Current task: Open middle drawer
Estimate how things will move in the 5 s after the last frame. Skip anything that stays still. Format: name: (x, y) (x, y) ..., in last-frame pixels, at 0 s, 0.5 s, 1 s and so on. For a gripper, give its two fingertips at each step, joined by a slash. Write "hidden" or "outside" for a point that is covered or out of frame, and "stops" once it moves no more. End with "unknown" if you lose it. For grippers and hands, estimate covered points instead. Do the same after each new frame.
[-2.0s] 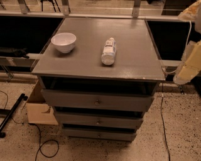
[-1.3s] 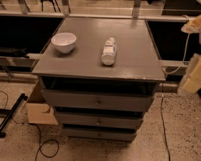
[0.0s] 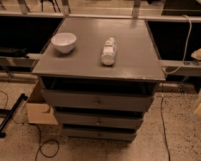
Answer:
robot gripper: (192, 56)/(193, 117) (188, 64)/(189, 124) (179, 80)/(178, 139) (162, 88)/(163, 144) (154, 89)/(157, 143) (151, 90)/(155, 143) (153, 91)/(154, 144) (155, 101)/(153, 155) (153, 107)/(148, 160) (147, 111)/(141, 160) (145, 113)/(136, 160)

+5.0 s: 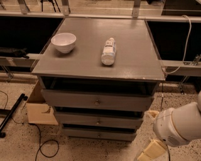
robot gripper: (145, 113)/(136, 160) (145, 114)/(136, 160) (147, 119)/(137, 159) (145, 123)/(136, 159) (142, 123)/(133, 158) (138, 122)/(128, 154) (133, 117)/(120, 146) (133, 118)/(120, 148) (135, 121)/(119, 152) (136, 123)/(117, 155) (136, 123)/(117, 155)

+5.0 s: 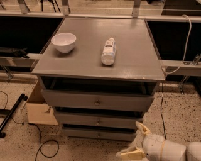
robot gripper: (136, 123)/(117, 155) (134, 123)/(114, 154) (131, 124)/(111, 152) (129, 122)/(108, 150) (126, 118)/(105, 145) (125, 116)/(104, 142) (125, 114)/(105, 142) (124, 113)/(105, 141) (123, 115)/(104, 142) (123, 117)/(103, 144) (121, 117)/(102, 145)

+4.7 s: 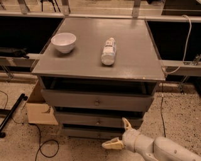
robot gripper: (123, 118)/(103, 145) (120, 117)/(101, 144) (120, 115)/(102, 144) (121, 112)/(103, 142) (122, 109)/(106, 140) (130, 111)/(111, 137) (131, 111)/(112, 137) (129, 111)/(110, 137) (128, 112)/(110, 139) (128, 113)/(110, 140) (127, 114)/(110, 142)

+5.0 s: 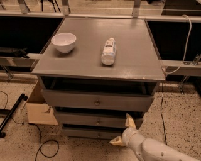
robot gripper: (127, 114)/(110, 142) (125, 113)/(109, 141) (123, 113)/(108, 140) (122, 112)/(107, 138) (122, 112)/(107, 137) (121, 112)/(106, 137) (120, 110)/(105, 135) (119, 110)/(105, 134) (117, 111)/(105, 132) (115, 113)/(107, 127) (114, 114)/(109, 123)

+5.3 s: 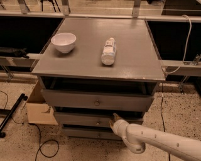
grey drawer with round knob: (98, 119) (98, 119) (98, 121) (98, 123) stops
robot gripper: (114, 114)/(110, 120) (114, 114)/(110, 121) (115, 118)/(111, 125) (116, 123)/(114, 127) (117, 125)/(114, 129) (117, 125)/(112, 132) (123, 117)/(109, 142) (122, 118)/(109, 140) (122, 118)/(109, 141) (123, 117)/(108, 142) (124, 117)/(108, 144)

